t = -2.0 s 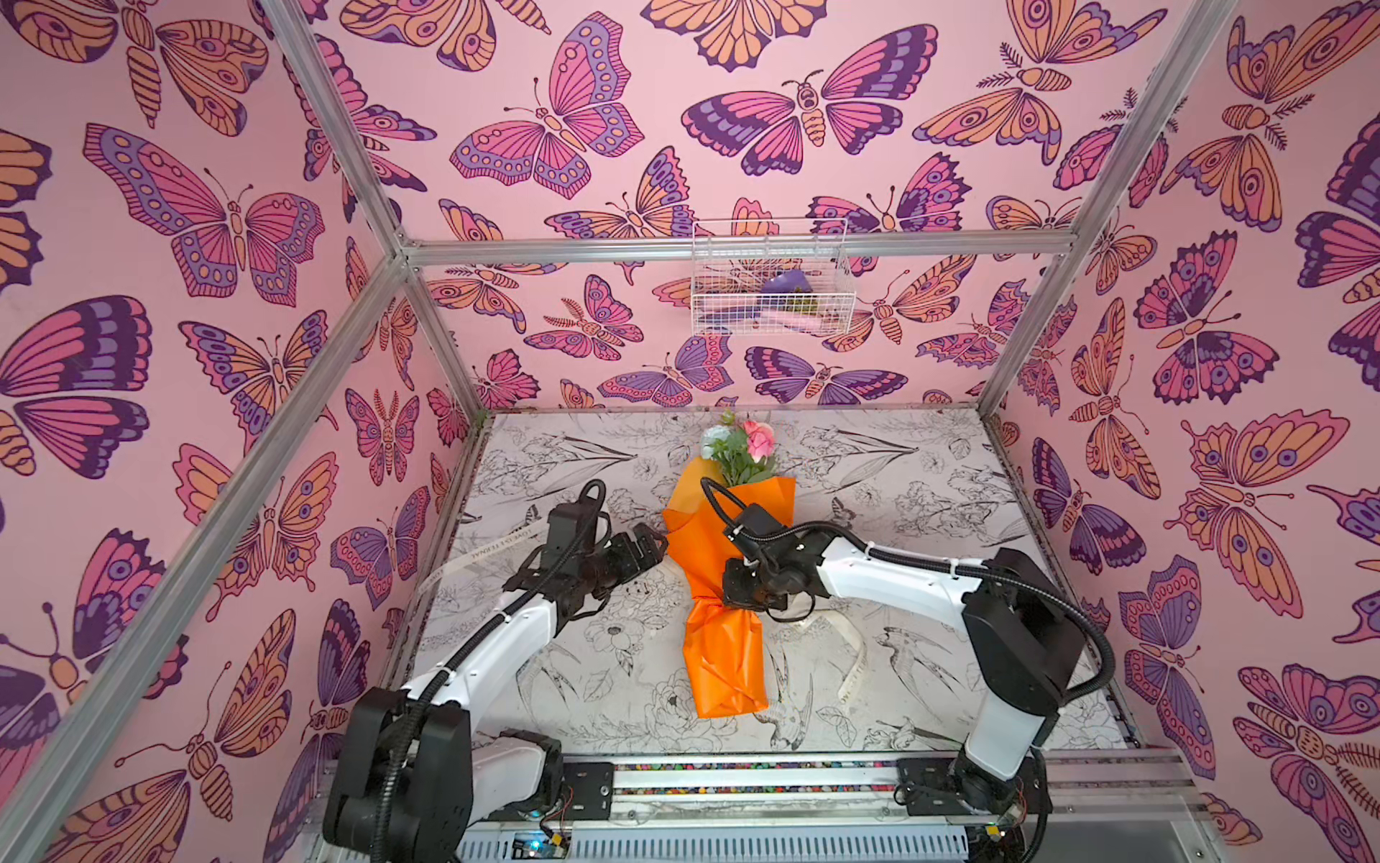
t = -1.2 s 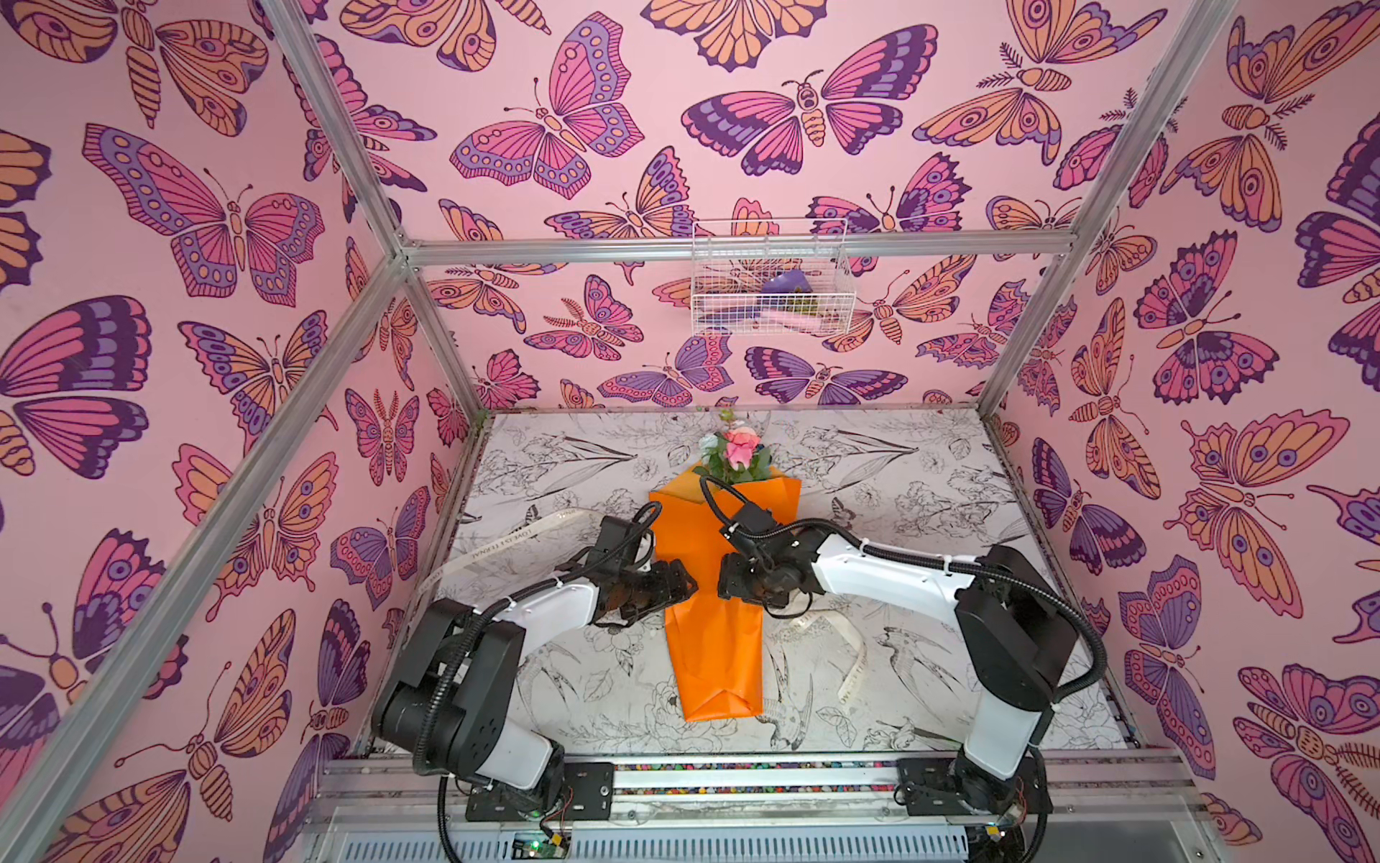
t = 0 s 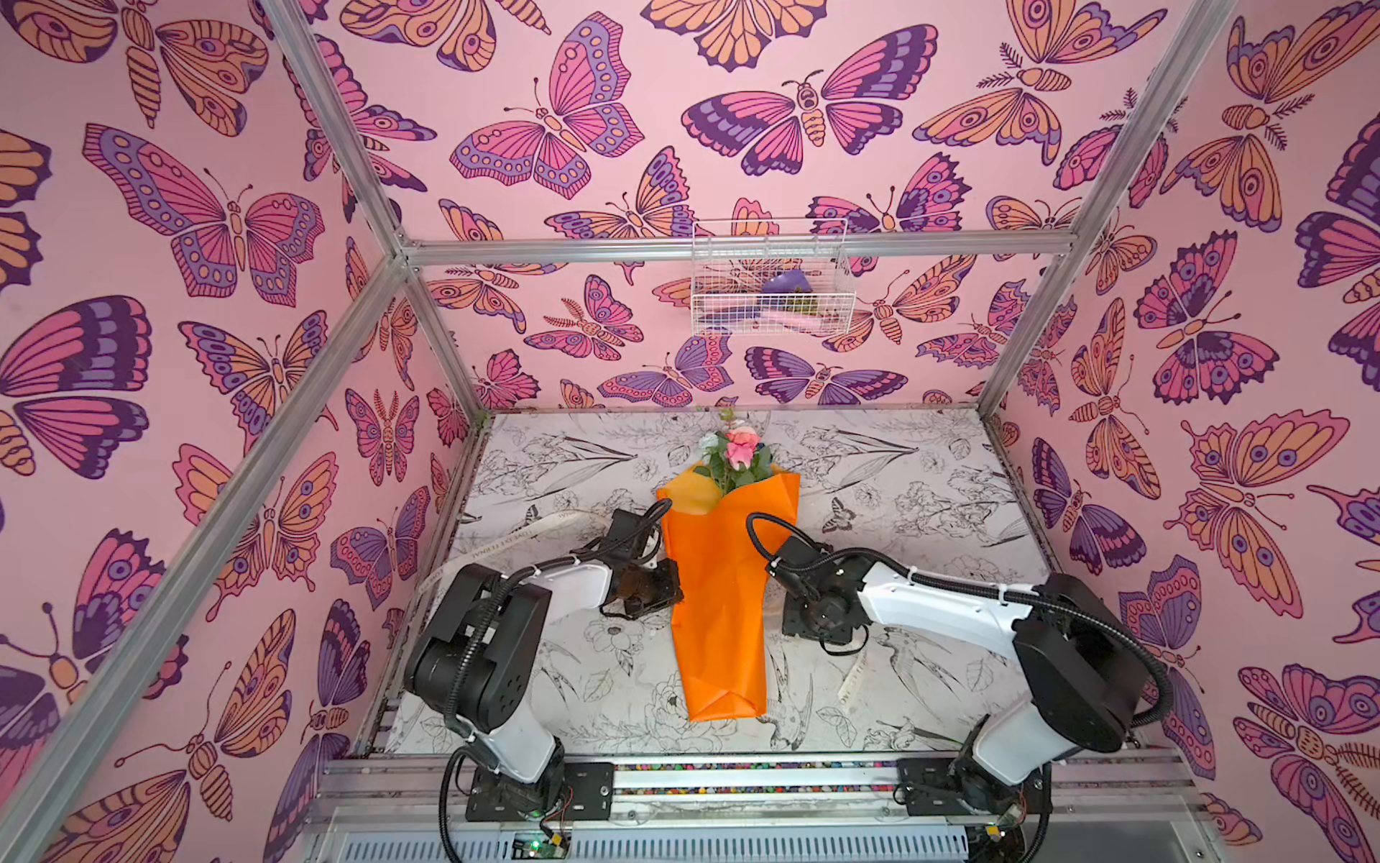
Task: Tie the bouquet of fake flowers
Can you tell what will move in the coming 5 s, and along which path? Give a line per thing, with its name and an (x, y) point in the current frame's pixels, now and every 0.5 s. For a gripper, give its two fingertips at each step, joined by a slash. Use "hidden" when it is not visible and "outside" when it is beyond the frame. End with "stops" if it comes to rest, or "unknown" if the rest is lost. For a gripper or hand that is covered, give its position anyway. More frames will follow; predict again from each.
orange-wrapped flower bouquet: (724, 572) (743, 567) (754, 561) (759, 554) stops
cream ribbon: (658, 561) (681, 561) (690, 557) (690, 551) (690, 545) stops
robot's left gripper: (682, 597)/(682, 597) (702, 599)/(703, 598) (722, 575)/(723, 575) (713, 568)/(733, 570) (683, 560)/(718, 555) (563, 550)/(594, 523) (496, 575)/(512, 538) (477, 571)/(489, 536) (487, 567)/(497, 536) (509, 560)/(511, 553) (539, 533)/(539, 532)
robot's right gripper: (791, 625)/(819, 631) (887, 592)/(887, 592) (959, 530)/(959, 530) (935, 502)/(935, 502) (896, 450)/(897, 450) (782, 455)/(783, 455) (728, 461)/(729, 461) (727, 471)/(727, 471) stops

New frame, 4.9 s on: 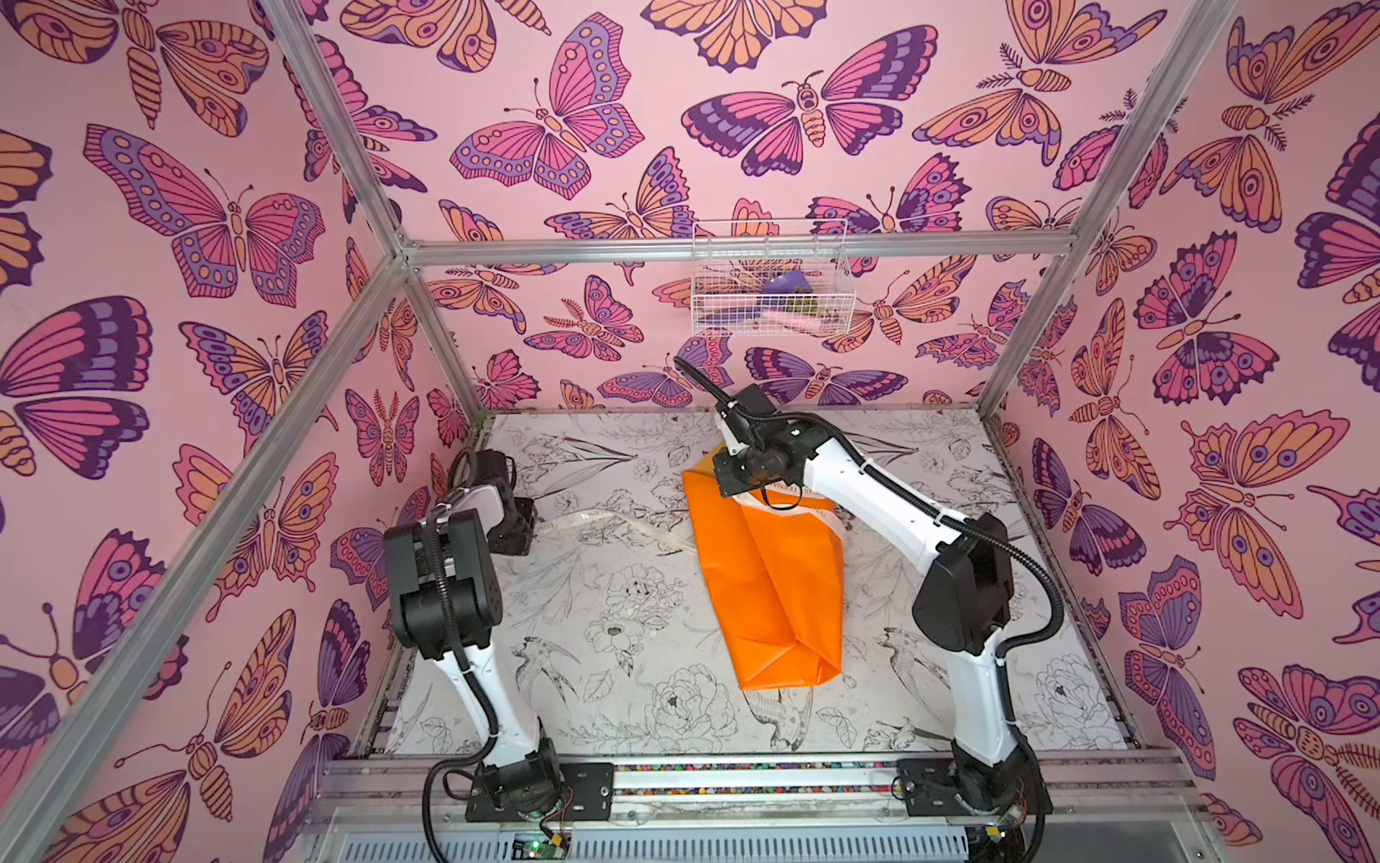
cream ribbon: (694, 539) (694, 539) (694, 539) (699, 539) (697, 540) (695, 541) (701, 540) (720, 534) (749, 521) (762, 514) (771, 510)
robot's left gripper: (529, 536)/(529, 535) (556, 489)/(557, 487) (532, 537)/(541, 501) (560, 519)/(579, 488) (562, 535)/(578, 506) (565, 536)/(572, 521) (566, 534)/(566, 533) (626, 501)/(627, 500) (685, 480)/(686, 480) (732, 506)/(733, 506) (761, 527)/(762, 528)
robot's right gripper: (725, 477)/(726, 477) (730, 473)/(730, 473) (729, 479)/(729, 479) (722, 480)/(722, 480) (720, 480)/(720, 480) (717, 483)/(717, 483) (725, 480)/(725, 480) (738, 462)/(738, 462) (715, 453)/(715, 453) (704, 431)/(705, 431) (713, 400)/(713, 400)

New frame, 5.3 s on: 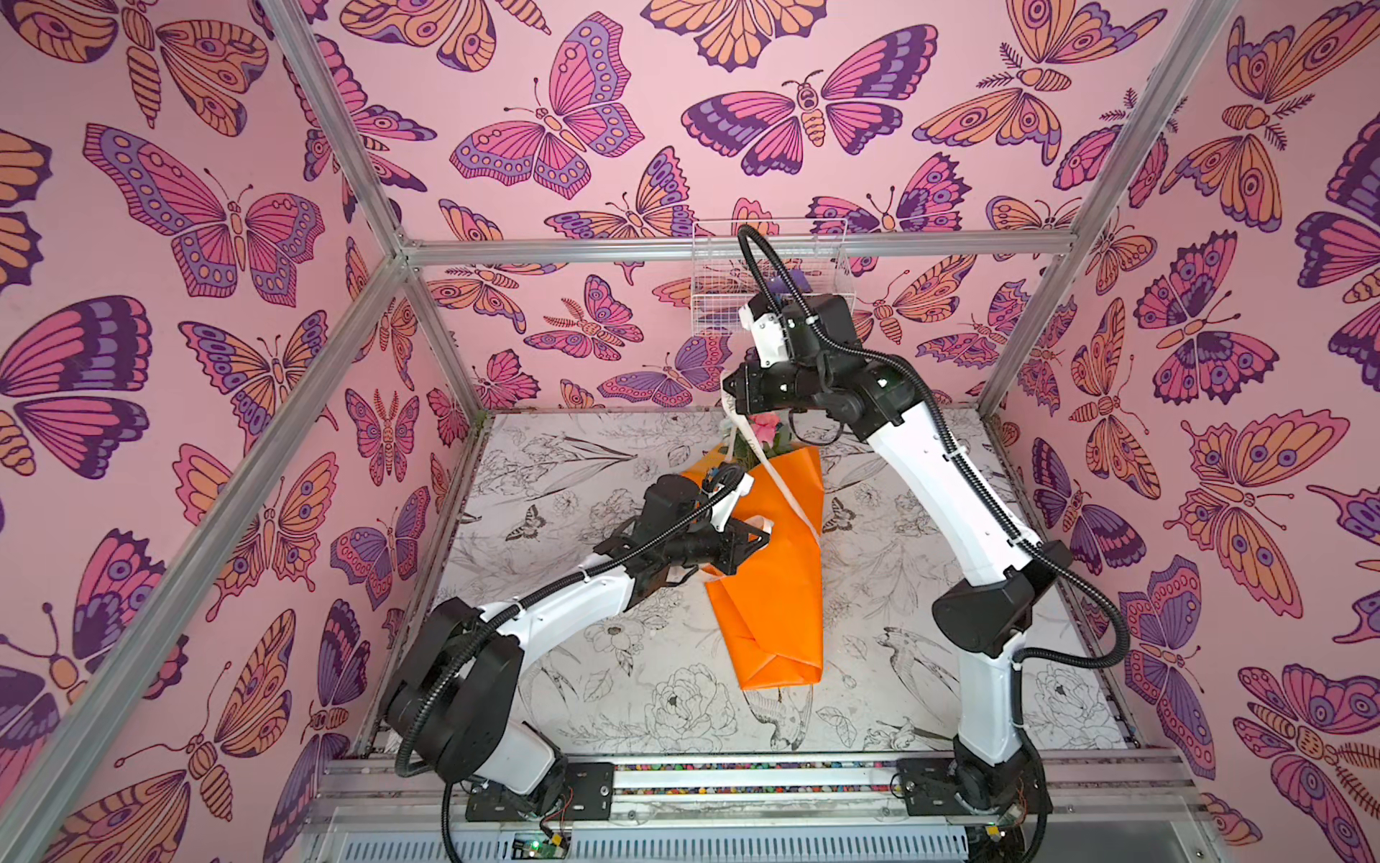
cream ribbon: (776, 507) (785, 496) (755, 526) (744, 552) stops
robot's left gripper: (769, 538)/(769, 538) (778, 544)/(778, 544) (791, 560)/(792, 561) (791, 565)/(792, 566) (790, 562)/(790, 563) (793, 566)/(793, 566) (792, 565)/(793, 566) (775, 539)/(776, 540) (743, 510)/(743, 510) stops
robot's right gripper: (724, 384)/(724, 384) (749, 354)/(750, 354) (651, 436)/(651, 436) (607, 502)/(629, 495) (624, 484)/(650, 479) (638, 520)/(668, 505) (660, 498)/(688, 479) (809, 440)/(850, 433) (761, 581)/(786, 558) (685, 634)/(701, 609) (651, 610)/(671, 580)

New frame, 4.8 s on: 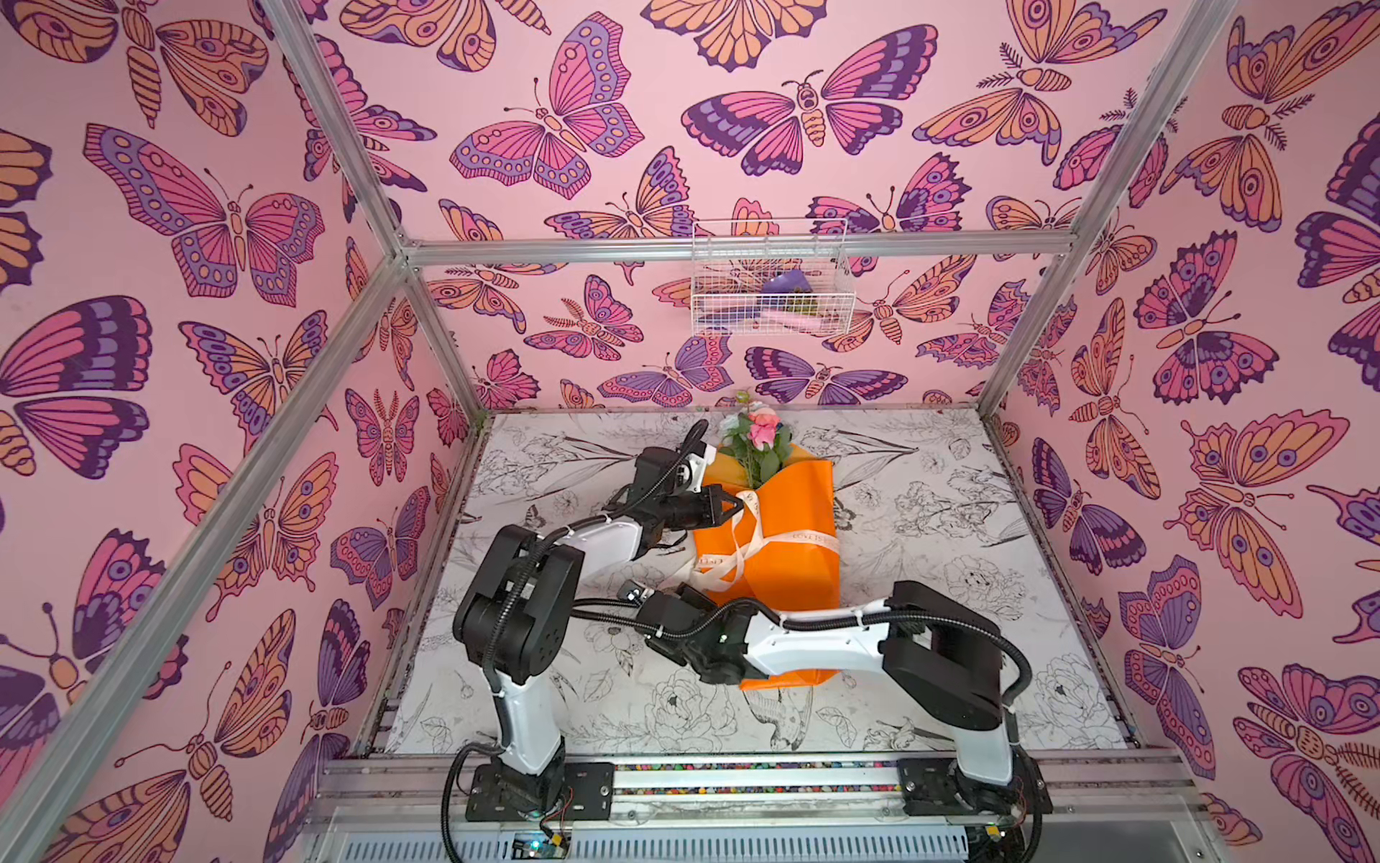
robot's left gripper: (744, 505)/(744, 505) (745, 506)/(745, 506) (738, 503)/(738, 502) (722, 514)/(722, 514) (704, 540)/(705, 540) (696, 538)/(696, 538) (697, 529)/(698, 529) (699, 514)/(699, 514) stops
robot's right gripper: (657, 624)/(677, 593) (656, 603)/(664, 590) (668, 598)/(668, 598) (741, 547)/(741, 547) (822, 544)/(823, 544) (809, 591)/(812, 591) (819, 615)/(820, 615) (822, 603)/(823, 603) (820, 592)/(821, 592) (817, 607)/(817, 607) (824, 619)/(825, 619)

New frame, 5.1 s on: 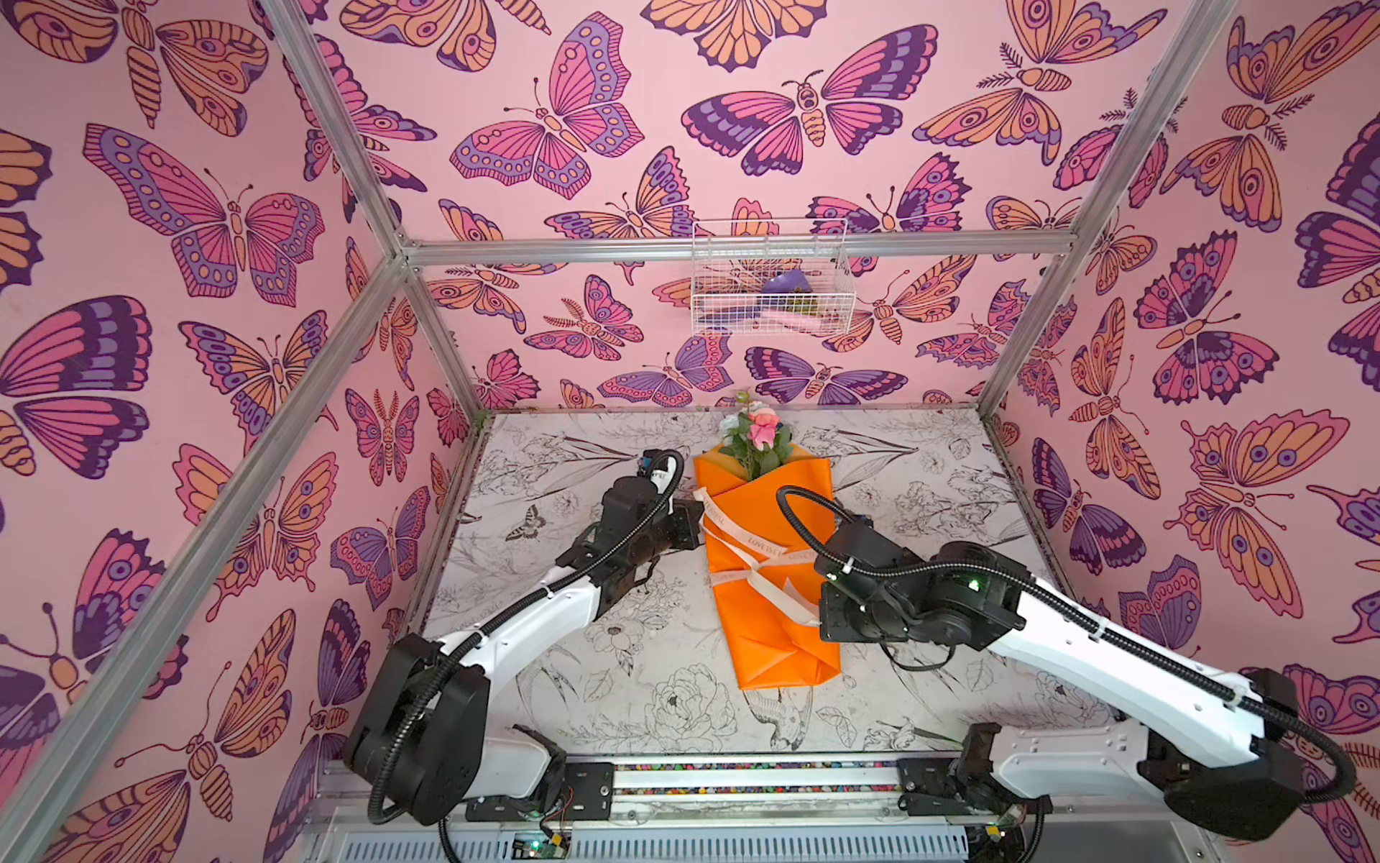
cream ribbon: (757, 561) (753, 561) (750, 563) (750, 565) (742, 565) (740, 561) (741, 566) (739, 567) stops
robot's left gripper: (702, 506)/(703, 506) (704, 505)/(705, 505) (704, 508)/(705, 508) (704, 507)/(705, 507) (702, 509)/(703, 509) (703, 513)/(704, 513) (703, 510)/(704, 510) (706, 516)/(707, 516) (699, 536)/(700, 536) (696, 544)/(697, 544) (694, 549)/(695, 549)
robot's right gripper: (827, 618)/(827, 618) (820, 598)/(820, 598) (800, 577)/(801, 577) (795, 580)/(795, 580) (766, 592)/(766, 592) (747, 570)/(747, 570) (776, 595)/(777, 595) (759, 581)/(759, 581) (743, 561)/(754, 559) (745, 578)/(758, 575) (726, 551)/(746, 547)

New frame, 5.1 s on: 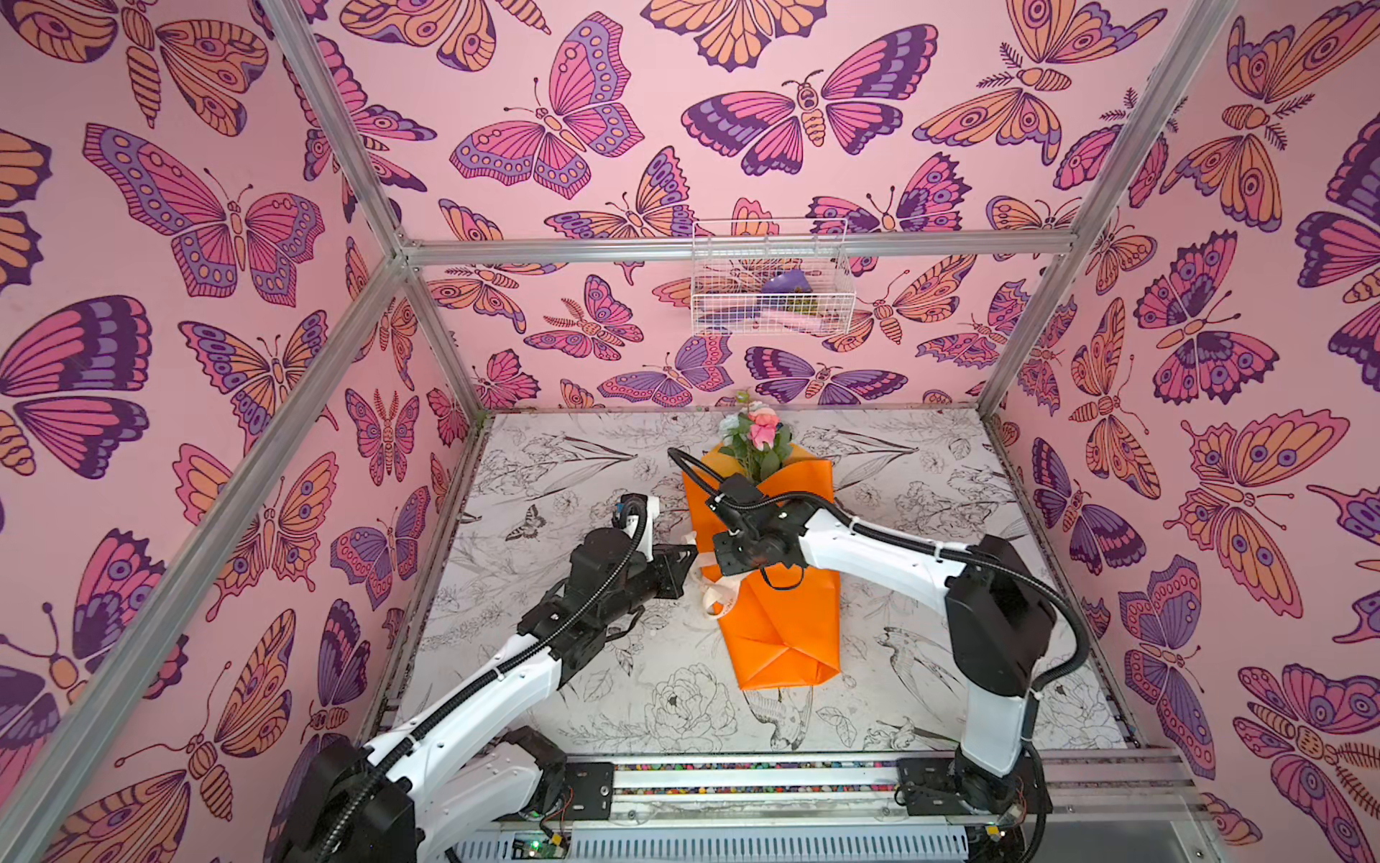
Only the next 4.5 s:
cream ribbon: (733, 576) (733, 576) (733, 576) (735, 574) (743, 565) (751, 556) (757, 554) (764, 561) stops
robot's left gripper: (694, 549)/(696, 549) (694, 550)/(694, 550) (694, 550)/(694, 550) (693, 550)/(694, 550) (684, 537)/(685, 537) (656, 528)/(657, 528) (636, 549)/(636, 549) (631, 559)/(632, 558) (611, 559)/(612, 558) (566, 559)/(566, 558)
robot's right gripper: (720, 558)/(741, 553) (717, 581)/(731, 576) (715, 576)/(729, 572) (717, 566)/(717, 565) (765, 502)/(765, 502) (844, 532)/(844, 532) (876, 523)/(876, 523) (938, 548)/(938, 548) (957, 574)/(957, 574) (979, 565)/(979, 565)

